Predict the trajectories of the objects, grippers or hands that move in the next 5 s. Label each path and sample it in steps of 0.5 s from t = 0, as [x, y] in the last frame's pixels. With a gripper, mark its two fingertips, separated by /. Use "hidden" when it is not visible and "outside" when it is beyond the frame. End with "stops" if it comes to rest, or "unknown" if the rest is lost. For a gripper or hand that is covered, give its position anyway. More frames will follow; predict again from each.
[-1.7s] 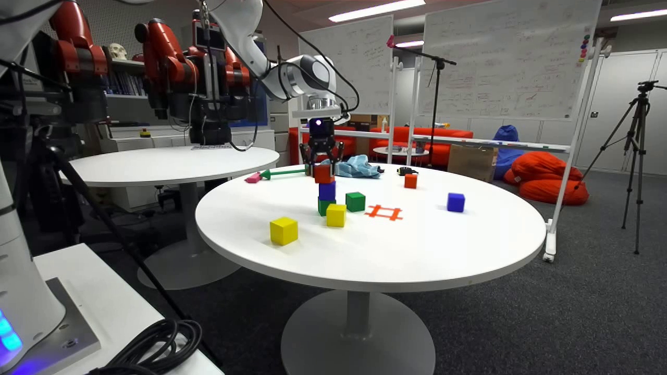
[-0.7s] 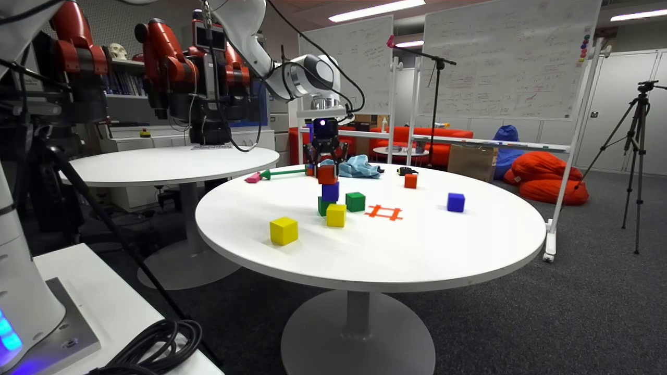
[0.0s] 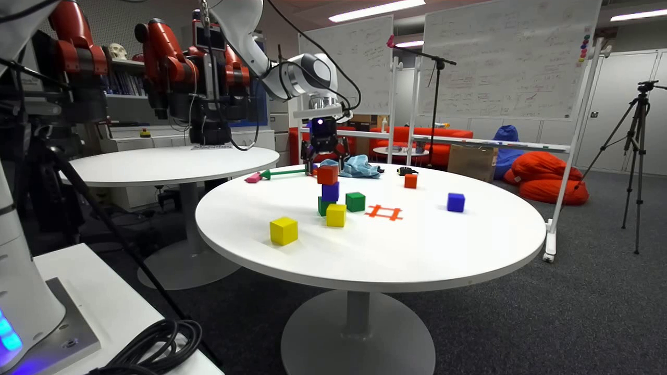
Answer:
gripper: [341, 172]/[313, 174] [343, 165]/[315, 169] [322, 180]/[295, 177] [300, 196]/[276, 188] [291, 214]/[267, 206] [290, 222]/[266, 215] [294, 222]/[270, 218] [297, 224]/[274, 220] [296, 228]/[272, 224] [291, 230]/[277, 228] [292, 229]/[278, 227]

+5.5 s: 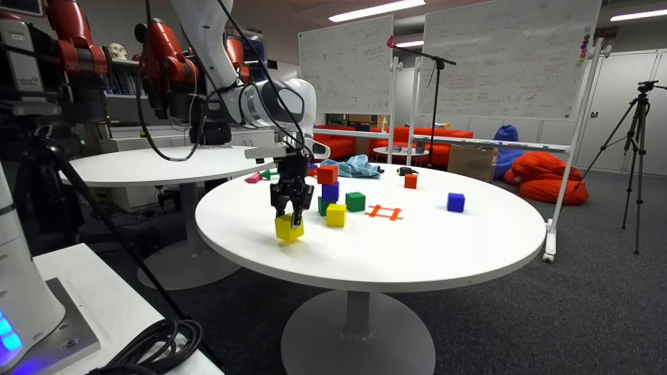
yellow cube: [290, 228] [291, 220] [306, 200] [314, 167] [315, 165] [315, 165] [320, 150] [326, 135] [331, 122] stops
gripper: [296, 228]/[282, 225] [297, 221]/[283, 218] [309, 203]/[296, 202] [322, 166]/[308, 168] [321, 164]/[307, 166] [321, 164]/[307, 166] [326, 148]/[311, 152] [331, 125]/[316, 131] [339, 118]/[324, 124] stops

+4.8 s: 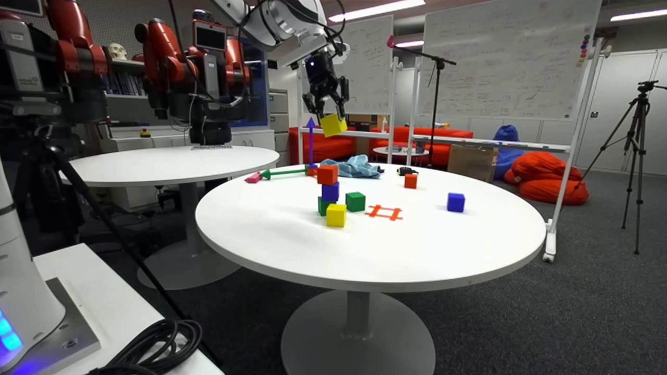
yellow cube: [333, 124] [332, 128] [328, 136] [326, 140] [325, 146] [324, 153] [324, 157] stops
gripper: [342, 120]/[326, 126] [342, 123]/[325, 129] [338, 134]/[322, 137] [336, 137]/[319, 138] [334, 145]/[318, 146] [333, 153]/[317, 153] [333, 156]/[316, 156] [337, 153]/[312, 153] [345, 146]/[317, 147] [367, 116]/[337, 118] [365, 118]/[336, 120]

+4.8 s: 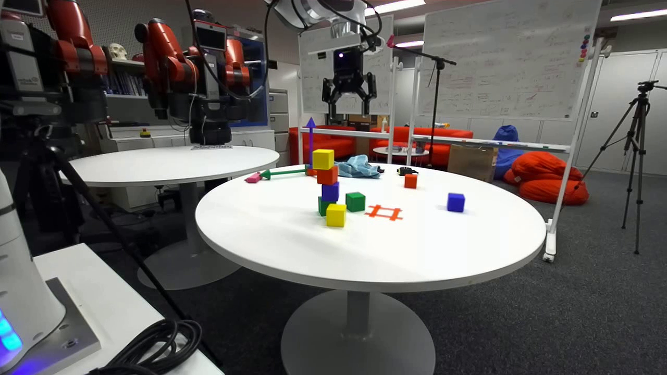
gripper: [365, 118]/[336, 119] [365, 118]/[336, 120] [368, 125]/[339, 126] [363, 167]/[336, 161] [366, 184]/[337, 177] [364, 198]/[332, 191] [352, 195]/[323, 184] [351, 194]/[322, 183] [353, 195]/[323, 184] [364, 203]/[333, 196] [362, 207]/[331, 199]

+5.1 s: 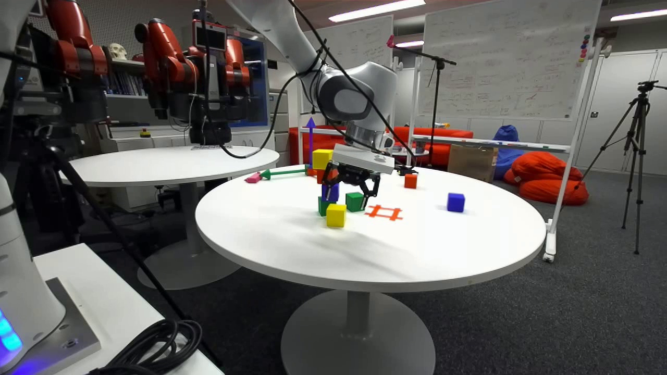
gripper: [360, 208]/[329, 200] [354, 213]/[324, 206] [352, 210]/[323, 204] [352, 205]/[323, 199] [351, 208]/[323, 200] [352, 209]/[324, 201] [349, 213]/[321, 204] [346, 219]/[318, 210] [339, 222]/[320, 216] [340, 221]/[323, 216] [348, 222]/[330, 216]

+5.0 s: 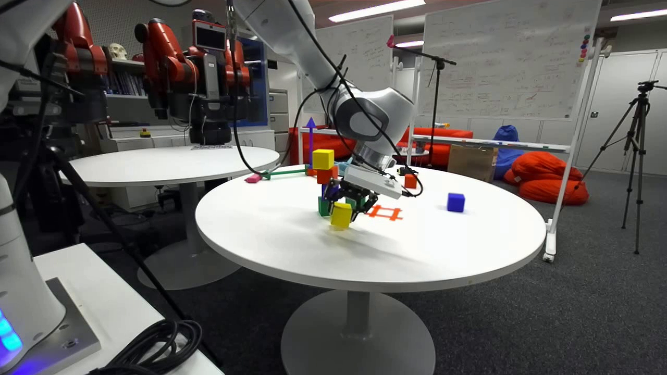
yellow cube: [341, 216] [353, 198] [359, 170] [349, 157] [324, 206] [290, 241] hidden hidden [276, 365] stops
gripper: [348, 222]/[330, 216] [362, 208]/[342, 203] [371, 171]/[349, 169] [360, 147]/[340, 147] [358, 143]/[338, 144] [358, 143]/[338, 144] [358, 143]/[338, 144] [358, 143]/[338, 144] [353, 142]/[334, 143] [348, 142]/[329, 143] [349, 142]/[326, 143]

